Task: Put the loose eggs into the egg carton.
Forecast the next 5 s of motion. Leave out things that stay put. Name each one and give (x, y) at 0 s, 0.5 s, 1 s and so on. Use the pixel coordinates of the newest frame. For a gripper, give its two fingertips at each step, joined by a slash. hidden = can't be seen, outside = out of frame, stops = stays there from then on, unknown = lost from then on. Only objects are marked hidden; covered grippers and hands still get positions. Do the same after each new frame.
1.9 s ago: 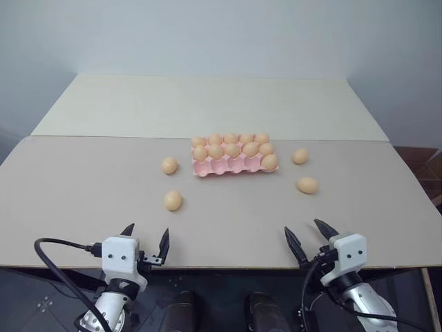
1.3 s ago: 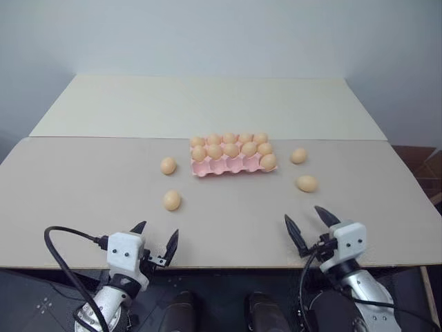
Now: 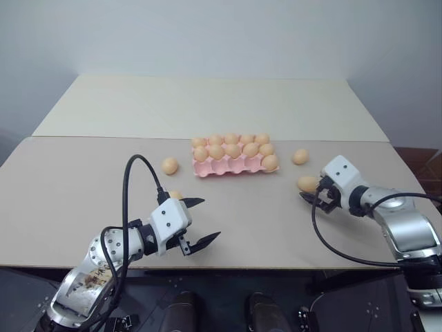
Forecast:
brown egg: (307, 185) (307, 185) (299, 178) (249, 158) (249, 160) (251, 163) stops
brown egg: (300, 156) (300, 156) (300, 156) (300, 156) (300, 156) (300, 156) (300, 156) (300, 156) (300, 156) (298, 155) (278, 156)
left gripper: (205, 200)/(221, 232) (206, 202)/(222, 234) (196, 205)/(215, 233) (189, 200)/(209, 228) (189, 200)/(210, 226) (190, 199)/(211, 226) (197, 199)/(218, 227) (213, 197)/(229, 226) (222, 194)/(238, 225) (222, 194)/(238, 224) (209, 194)/(227, 222)
right gripper: (299, 193)/(318, 176) (294, 194)/(312, 176) (291, 183)/(305, 172) (241, 163)/(256, 152) (239, 163)/(256, 153) (245, 165)/(267, 155) (273, 201)/(301, 195) (287, 181)/(318, 179) (289, 147)/(315, 146) (286, 150)/(310, 149) (268, 154)/(287, 152)

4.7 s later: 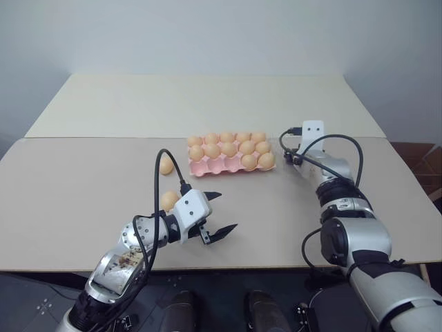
brown egg: (297, 154) (265, 157) (237, 159) (230, 160) (232, 163) stops
brown egg: (172, 201) (172, 201) (172, 201) (172, 201) (171, 201) (168, 201) (168, 201) (176, 192) (195, 172) (212, 156) (218, 162)
left gripper: (222, 194)/(238, 224) (201, 194)/(220, 220) (184, 193)/(206, 217) (182, 192)/(205, 214) (180, 192)/(203, 214) (162, 194)/(190, 209) (151, 196)/(181, 206) (165, 186)/(191, 200) (185, 166)/(206, 178) (202, 151)/(220, 161) (205, 154)/(226, 166)
right gripper: (287, 151)/(307, 151) (255, 156)/(274, 153) (228, 160)/(246, 154) (219, 159)/(240, 154) (221, 161)/(249, 153) (248, 203)/(266, 180) (248, 244)/(258, 208) (244, 240)/(254, 204) (242, 221)/(257, 192) (241, 206)/(259, 181) (240, 208)/(260, 183)

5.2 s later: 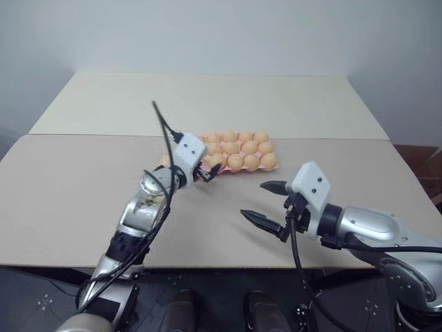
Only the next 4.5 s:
brown egg: (168, 165) (168, 165) (168, 165) (168, 165) (168, 164) (179, 155) (197, 154) (201, 163) stops
left gripper: (198, 154)/(222, 163) (151, 163)/(178, 170) (144, 171)/(173, 177) (149, 166)/(175, 172) (156, 161)/(178, 164) (169, 151)/(189, 154) (187, 148)/(207, 154) (190, 153)/(213, 160) (163, 160)/(191, 166) (135, 176)/(165, 180)
right gripper: (240, 211)/(260, 185) (235, 221)/(253, 190) (236, 218)/(254, 189) (229, 212)/(247, 182) (222, 207)/(240, 177) (225, 204)/(244, 174) (233, 207)/(252, 176) (235, 210)/(254, 180) (248, 200)/(271, 179) (271, 192)/(301, 183)

